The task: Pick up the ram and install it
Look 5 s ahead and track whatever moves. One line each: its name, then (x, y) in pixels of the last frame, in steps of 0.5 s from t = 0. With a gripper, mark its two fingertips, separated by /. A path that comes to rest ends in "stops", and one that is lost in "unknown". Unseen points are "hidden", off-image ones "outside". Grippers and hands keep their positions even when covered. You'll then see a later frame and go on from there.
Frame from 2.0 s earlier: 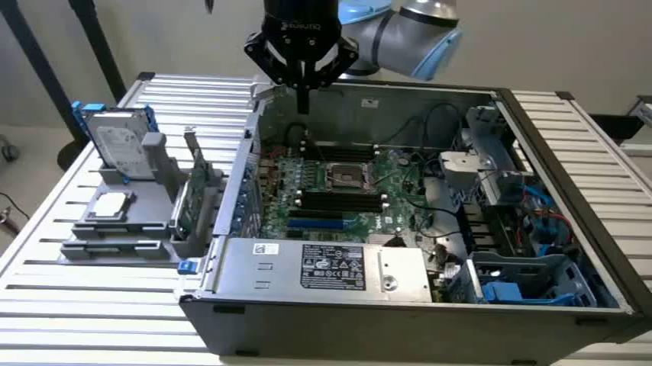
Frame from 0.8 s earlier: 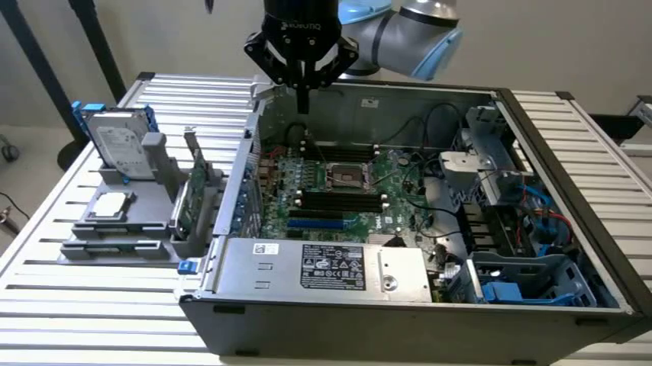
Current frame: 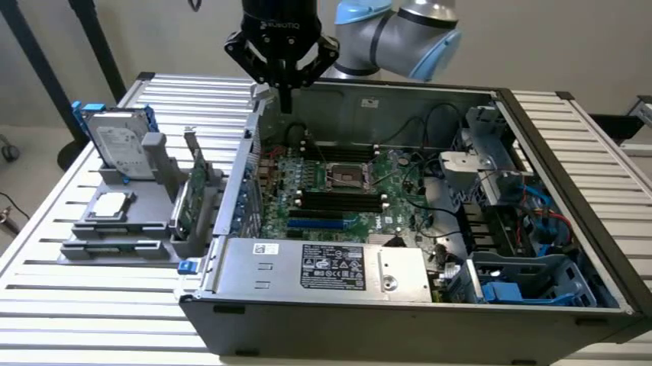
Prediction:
gripper: (289, 108)/(288, 108) (271, 108)/(271, 108) (254, 108)/(253, 108) (236, 109)/(236, 109) (219, 111)/(218, 111) (202, 113)/(201, 113) (184, 115)/(184, 115) (167, 117)/(167, 117) (151, 119)/(150, 119) (134, 122)/(133, 122) (120, 124)/(120, 124)

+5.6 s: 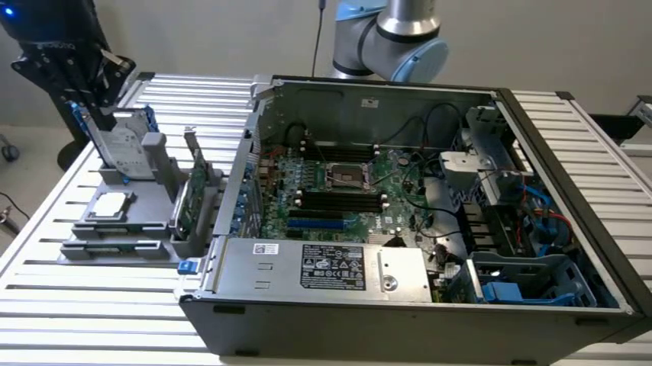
gripper: (111, 126)/(111, 126) (109, 127)/(109, 127) (106, 129)/(105, 129) (100, 133)/(100, 133) (95, 138)/(94, 138) (90, 141)/(90, 141) (86, 144)/(86, 144) (83, 147)/(82, 147) (78, 150)/(78, 150) (70, 157)/(70, 157) (70, 158)/(70, 158)

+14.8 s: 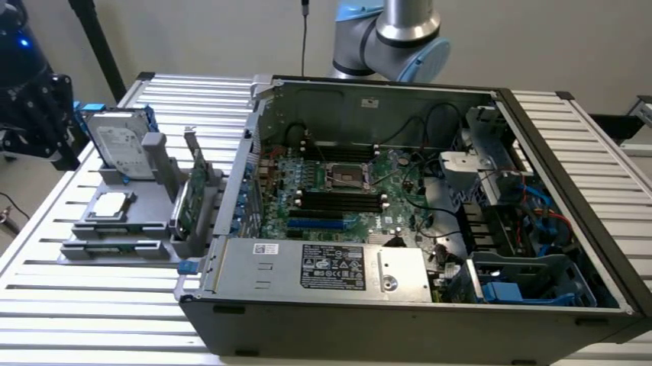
gripper: (71, 166)/(71, 166) (75, 164)/(69, 172) (79, 167)/(66, 185) (80, 176)/(67, 195) (83, 181)/(71, 200) (87, 186)/(75, 205) (89, 191)/(79, 210) (92, 196)/(82, 215) (95, 200)/(85, 219) (98, 205)/(88, 224) (100, 209)/(91, 228)

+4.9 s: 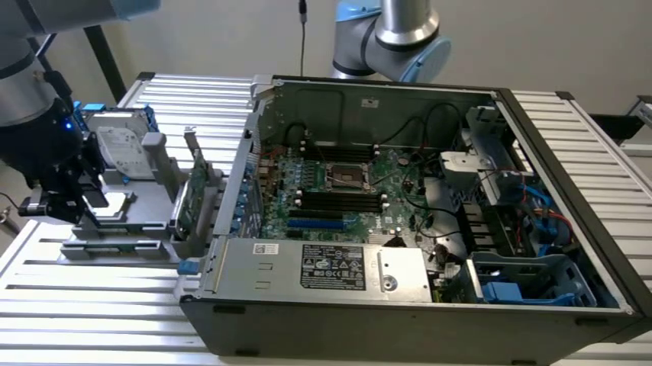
gripper: (100, 208)/(91, 227) (101, 210)/(92, 229) (101, 210)/(92, 229) (101, 210)/(92, 229) (101, 210)/(92, 229) (101, 210)/(92, 229) (101, 211)/(92, 229) (102, 213)/(93, 232) (103, 219)/(94, 238) (105, 224)/(96, 243) (107, 229)/(98, 247)

